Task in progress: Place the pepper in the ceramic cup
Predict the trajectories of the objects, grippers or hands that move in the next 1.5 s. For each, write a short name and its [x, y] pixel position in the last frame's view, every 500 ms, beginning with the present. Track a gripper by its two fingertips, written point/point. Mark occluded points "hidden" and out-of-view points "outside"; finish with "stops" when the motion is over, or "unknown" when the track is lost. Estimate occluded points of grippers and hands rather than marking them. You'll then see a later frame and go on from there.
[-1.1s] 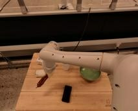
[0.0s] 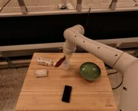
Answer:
dark red pepper: [61, 62] [64, 58] [64, 56] [68, 58]
robot's right gripper: [64, 58]/[64, 57] [67, 54]/[67, 53] [70, 56]/[67, 50] [74, 59]/[70, 47]

